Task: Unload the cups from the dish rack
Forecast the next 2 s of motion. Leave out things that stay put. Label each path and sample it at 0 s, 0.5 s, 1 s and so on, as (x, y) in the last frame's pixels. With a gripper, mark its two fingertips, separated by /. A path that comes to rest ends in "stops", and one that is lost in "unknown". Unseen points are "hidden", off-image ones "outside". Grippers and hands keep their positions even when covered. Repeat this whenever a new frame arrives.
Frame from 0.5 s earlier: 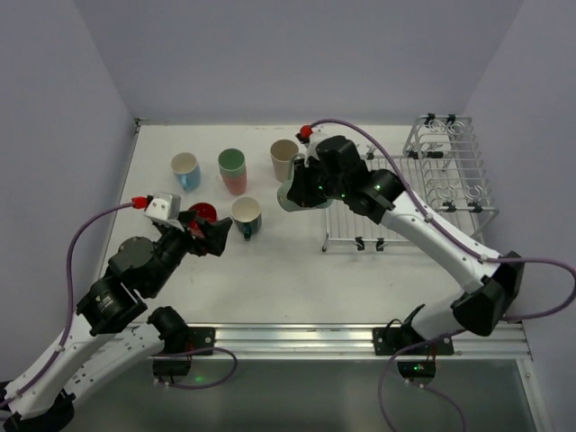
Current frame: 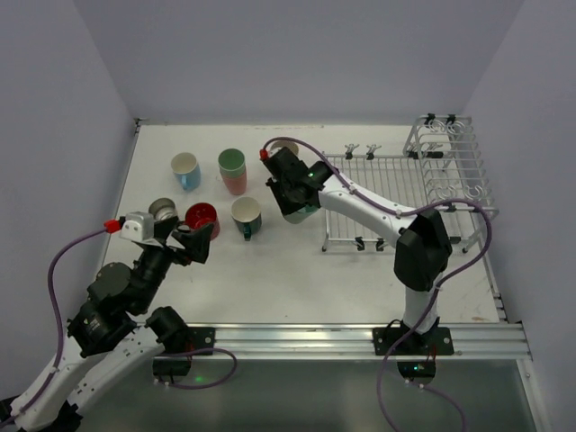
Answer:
teal mug: (298, 201) (293, 212) stops
robot's left gripper: (178, 216)/(211, 222) (177, 215)/(211, 222) (177, 215)/(211, 221) (184, 213)/(219, 219) (175, 194)/(210, 203)
robot's right gripper: (285, 209)/(288, 208) (280, 222)/(283, 220) (270, 216)/(290, 206) (296, 201)/(328, 186) (412, 215)/(438, 198)

